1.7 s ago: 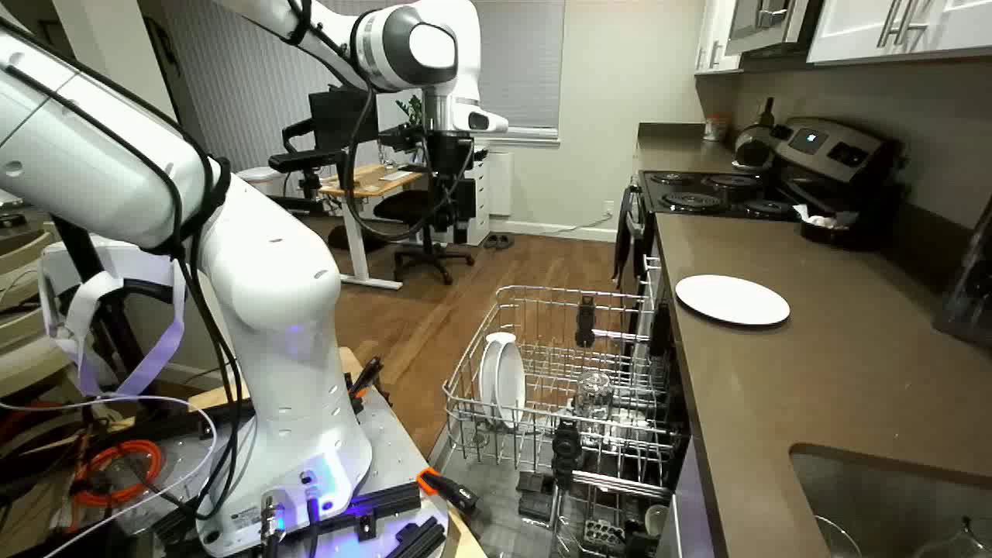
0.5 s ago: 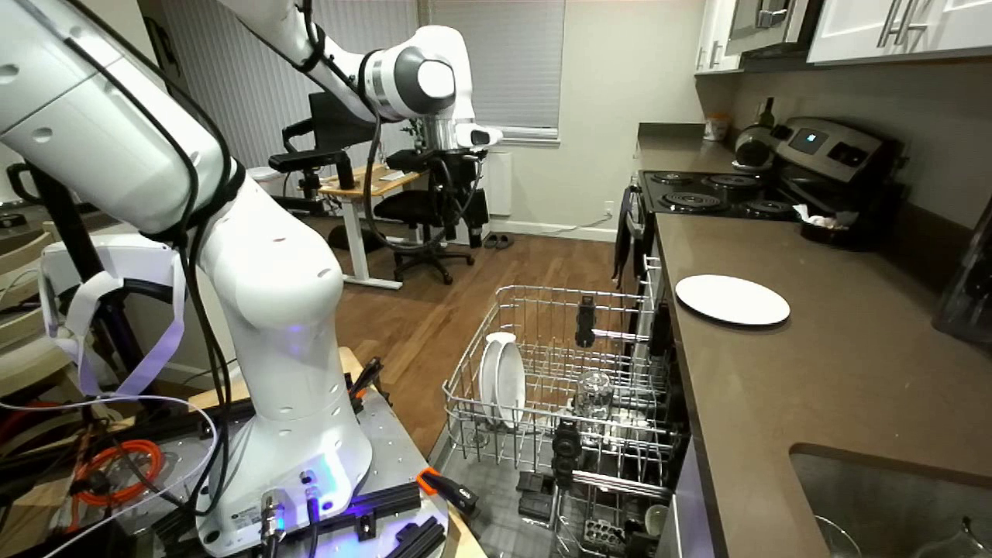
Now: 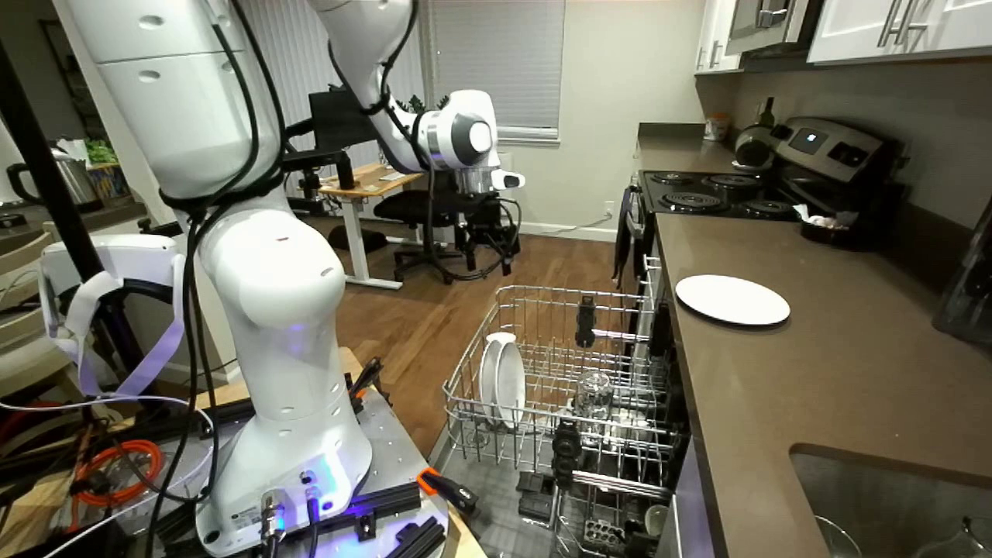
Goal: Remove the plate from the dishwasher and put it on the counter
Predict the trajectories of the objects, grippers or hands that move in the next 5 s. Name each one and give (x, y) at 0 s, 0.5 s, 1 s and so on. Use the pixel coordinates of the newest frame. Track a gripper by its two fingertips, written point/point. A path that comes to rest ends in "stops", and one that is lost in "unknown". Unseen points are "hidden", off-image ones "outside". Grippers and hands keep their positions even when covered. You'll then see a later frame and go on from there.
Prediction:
gripper: (506, 275)/(474, 271) (532, 306)/(497, 300) (527, 336)/(493, 326) (521, 345)/(488, 334) (522, 348)/(488, 340) (527, 351)/(493, 344) (532, 349)/(498, 341) (534, 343)/(500, 335) (534, 359)/(501, 350) (526, 371)/(504, 364) (516, 367)/(510, 364)

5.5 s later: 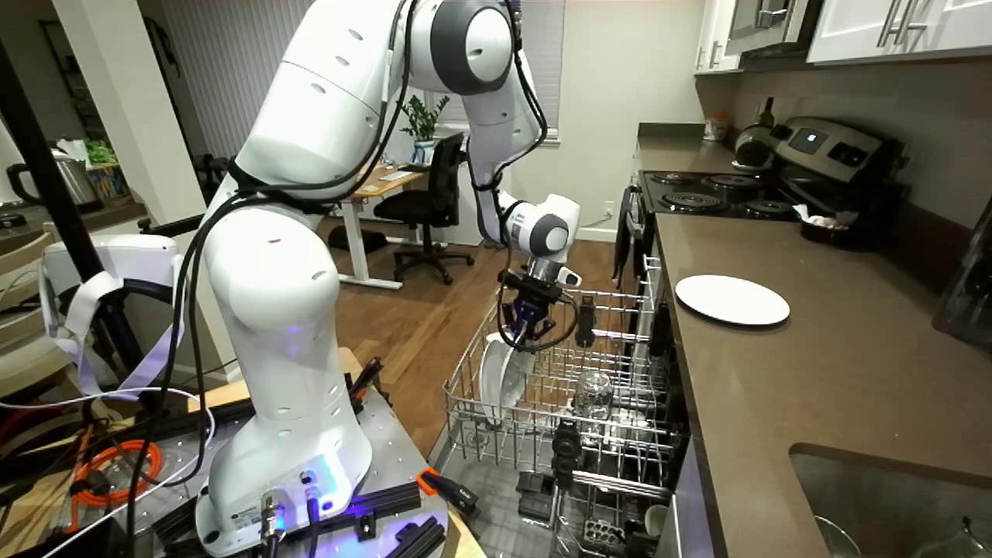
white plate: (518, 367) (531, 334) (544, 301) (564, 286) (581, 279) (598, 267) (605, 257) (617, 248) (636, 249) (657, 253) (685, 262)
gripper: (520, 352)/(514, 349) (529, 317)/(523, 315) (542, 282)/(536, 281) (555, 270)/(549, 271) (570, 263)/(564, 265) (584, 254)/(579, 258) (590, 244)/(585, 248) (599, 236)/(595, 240) (615, 231)/(611, 235) (640, 244)/(636, 249) (664, 251)/(660, 256)

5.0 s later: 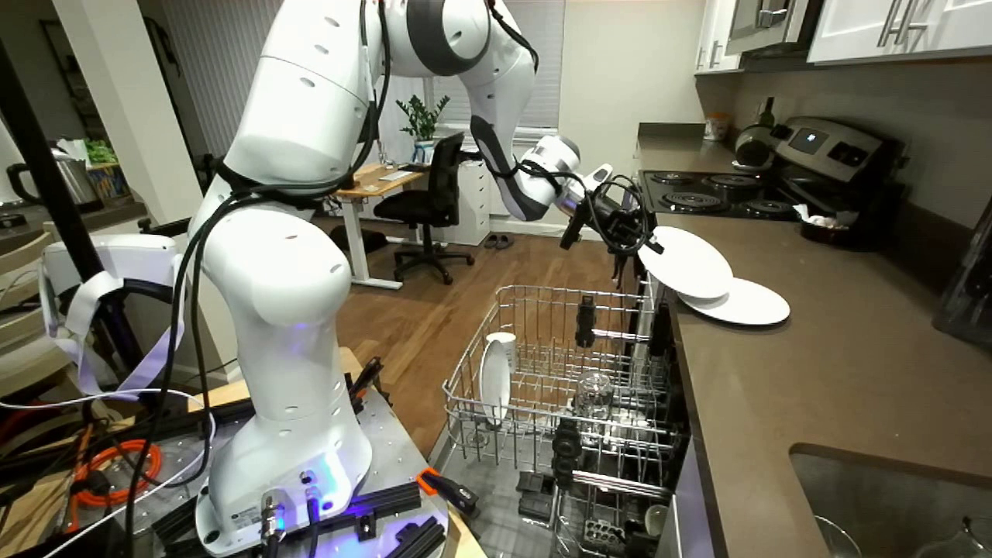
white plate: (685, 262) (708, 274) (717, 281) (720, 281) (727, 281) (733, 283) (737, 287) (741, 291) (738, 293) stops
gripper: (664, 251)/(660, 256) (687, 262)/(683, 267) (696, 270)/(691, 274) (697, 268)/(693, 273) (707, 268)/(703, 273) (711, 267)/(704, 274) (711, 273)/(702, 281) (719, 282)/(705, 292) (722, 271)/(700, 289) stops

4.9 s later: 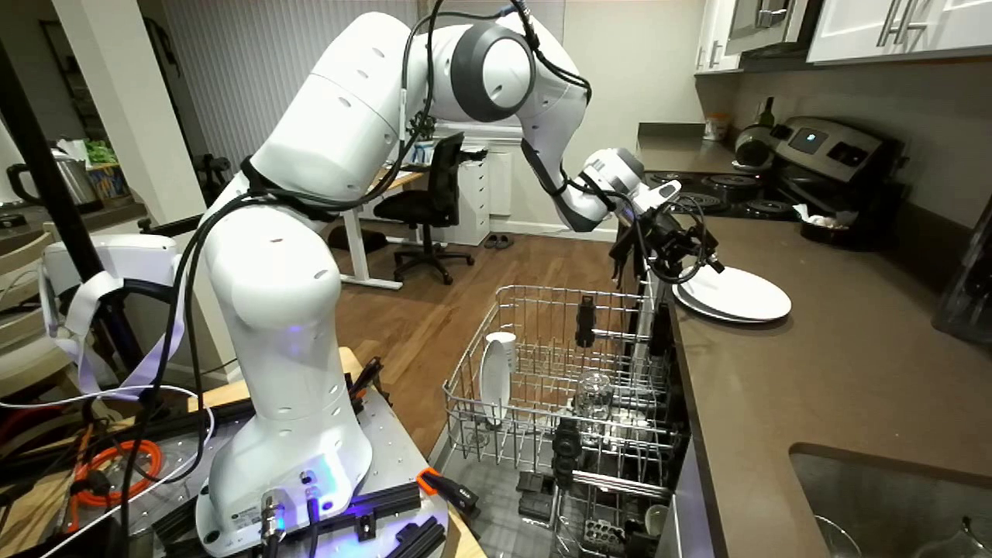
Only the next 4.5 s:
gripper: (722, 272)/(698, 289) (718, 270)/(691, 286) (719, 271)/(690, 286) (718, 271)/(689, 285) (713, 270)/(685, 282) (709, 268)/(680, 279) (702, 268)/(674, 276) (696, 263)/(667, 269) (660, 261)/(631, 263) (596, 258)/(560, 255)

